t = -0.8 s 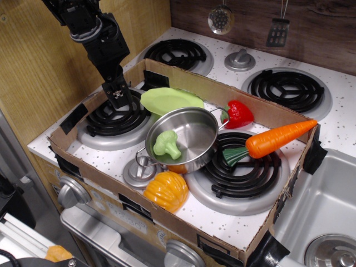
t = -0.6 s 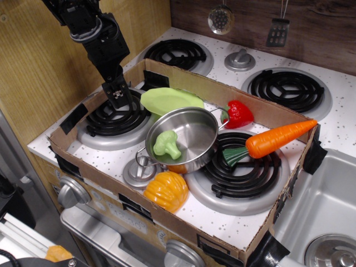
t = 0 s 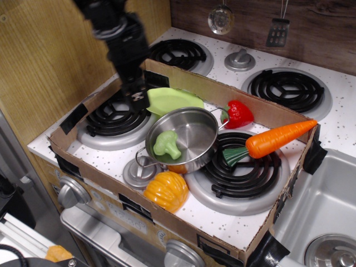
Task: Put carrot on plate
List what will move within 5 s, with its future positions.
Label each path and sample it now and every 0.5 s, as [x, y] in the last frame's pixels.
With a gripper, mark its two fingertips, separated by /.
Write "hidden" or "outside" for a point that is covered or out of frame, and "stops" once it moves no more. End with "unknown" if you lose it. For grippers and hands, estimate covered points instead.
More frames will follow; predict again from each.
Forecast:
orange toy carrot: [269, 141] [269, 141] [269, 141] [269, 141] [269, 141] [272, 138] [261, 125] [217, 106] [181, 89] [174, 80] [181, 87]
black robot gripper: [141, 110]/[144, 95] [191, 125]/[190, 108] [234, 139]/[228, 119] [260, 152]/[250, 129] [267, 165]/[257, 140] [275, 161]/[265, 137] [265, 144]/[256, 124] [214, 125]/[212, 105] [174, 107]/[177, 90] [165, 96]/[169, 81] [169, 102]/[175, 83]

